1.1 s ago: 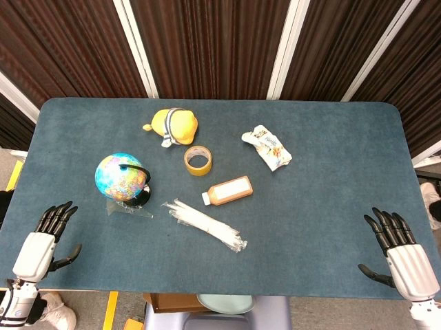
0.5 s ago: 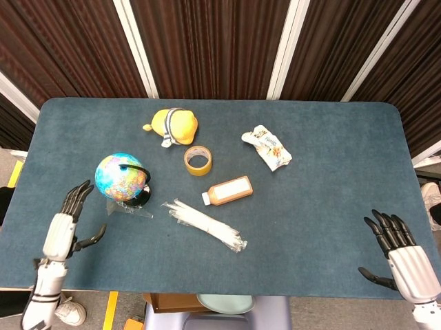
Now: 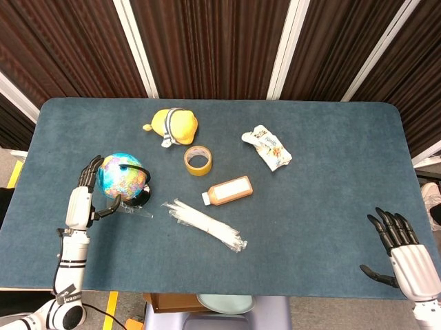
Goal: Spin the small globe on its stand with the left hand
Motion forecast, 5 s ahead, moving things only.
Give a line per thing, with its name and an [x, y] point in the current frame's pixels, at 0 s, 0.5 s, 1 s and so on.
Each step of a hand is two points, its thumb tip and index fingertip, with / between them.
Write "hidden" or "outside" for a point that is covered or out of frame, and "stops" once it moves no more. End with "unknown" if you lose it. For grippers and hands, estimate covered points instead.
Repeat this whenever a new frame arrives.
left robot hand: [120, 195]/[103, 159] [116, 192]/[97, 156] [110, 188]/[90, 154] [103, 183]/[85, 151] [99, 176]/[83, 146] [95, 167]/[74, 136] [97, 177]/[74, 141] [107, 196]/[88, 153] [121, 197]/[104, 157] [114, 193]/[94, 153] [108, 189]/[85, 151]
right robot hand: [360, 266]/[368, 215] [361, 267]/[369, 216] [362, 267]/[371, 216] [363, 266]/[371, 216] [365, 265]/[373, 215] [367, 265]/[377, 214] stops

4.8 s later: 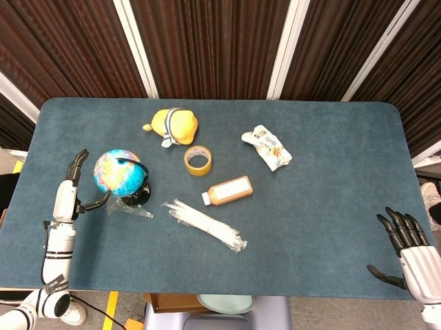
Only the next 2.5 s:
left robot hand: [110, 190]/[87, 152] [105, 186]/[81, 149] [97, 181]/[73, 145] [98, 177]/[75, 138] [99, 174]/[79, 131] [100, 173]/[83, 129]

